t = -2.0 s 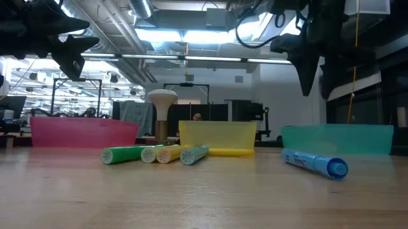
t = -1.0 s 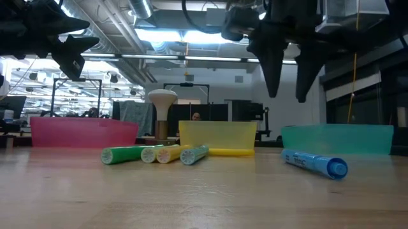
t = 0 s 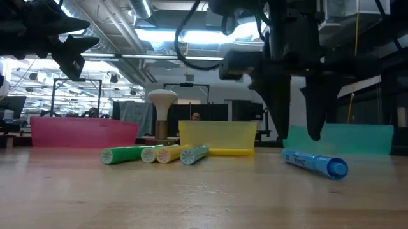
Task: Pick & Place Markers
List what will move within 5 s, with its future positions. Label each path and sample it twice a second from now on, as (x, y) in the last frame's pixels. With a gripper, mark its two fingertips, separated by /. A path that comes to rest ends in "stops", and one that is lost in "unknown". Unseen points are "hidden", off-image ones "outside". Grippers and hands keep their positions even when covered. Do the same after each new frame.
blue marker: (312, 163) (312, 163) (312, 163) (313, 163) (316, 163) (317, 138) (317, 113) (317, 99) (317, 91) (314, 102) (317, 125)
robot's right gripper: (286, 138)/(314, 138) (292, 164)/(320, 164) (296, 175)/(324, 175) (302, 176)/(312, 176) (302, 174)/(312, 174) (304, 145)/(312, 144) (296, 116)/(304, 115) (306, 101)/(312, 99) (311, 93)/(316, 92) (305, 101)/(309, 101) (304, 112)/(318, 112)

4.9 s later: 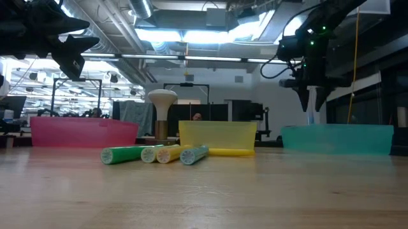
blue marker: (311, 121) (341, 144) (347, 149) stops
robot's right gripper: (305, 111)/(316, 111) (290, 109)/(307, 110) (261, 95)/(275, 100) (248, 94)/(255, 104) (226, 93)/(227, 101) (234, 128)/(231, 132) (239, 144)/(233, 145) (239, 145)/(232, 144) (224, 137)/(220, 138) (219, 141)/(215, 142) (222, 151)/(218, 150)

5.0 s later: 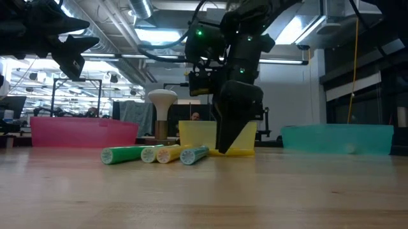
robot's right gripper: (222, 151)/(218, 150) (222, 151)/(218, 150) (222, 151)/(218, 150) (222, 151)/(218, 150) (222, 151)/(218, 150) (217, 133)/(215, 134) (194, 106)/(197, 112) (186, 101)/(191, 108) (192, 103)/(197, 110) (229, 84)/(230, 94) (259, 64)/(257, 75)

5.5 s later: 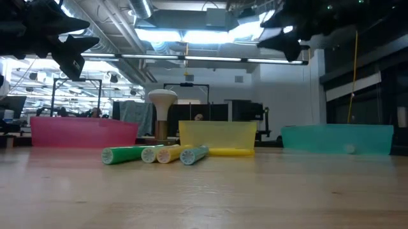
robot's left gripper: (98, 40)/(89, 26) (98, 40)/(89, 26) (103, 34)/(95, 22) outside outside outside (140, 18)/(143, 1) (140, 15)/outside outside (147, 27)/(161, 11) (131, 93)/(147, 86)
robot's right gripper: (260, 27)/(257, 45) outside/(254, 11) outside/(255, 10) outside/(254, 15) outside/(255, 12) outside/(256, 8) outside/(258, 15) outside/(260, 12) stops

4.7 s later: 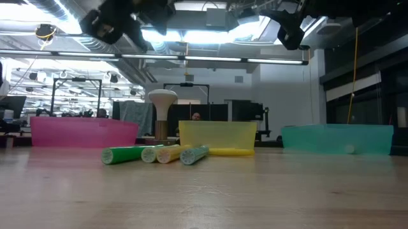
green marker: (132, 153) (132, 153) (132, 153) (132, 153) (126, 153) (124, 153) (125, 153) (141, 120) (179, 52) (203, 13) (194, 25)
robot's left gripper: (146, 53)/(161, 40) (129, 109)/(144, 104) (130, 132)/(144, 130) (140, 132)/(153, 131) (130, 156)/(143, 157) (130, 161)/(142, 163) (134, 163)/(140, 163) (149, 131)/(154, 130) (190, 49)/(194, 45) (206, 15)/(208, 10) (188, 42)/(191, 39)

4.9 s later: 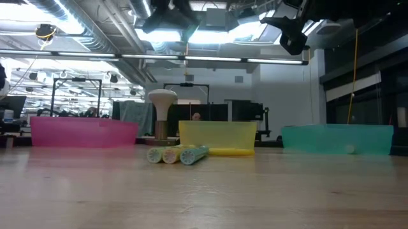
green marker: (193, 27) (202, 19) hidden hidden hidden hidden hidden hidden hidden hidden (264, 13)
robot's left gripper: (195, 33)/(198, 29) (199, 33)/(201, 29) outside outside outside outside outside outside outside outside outside
robot's right gripper: outside/(262, 19) outside/(261, 20) outside/(255, 16) outside/(248, 7) outside/(229, 2) outside outside outside outside outside (250, 8)/(251, 14)

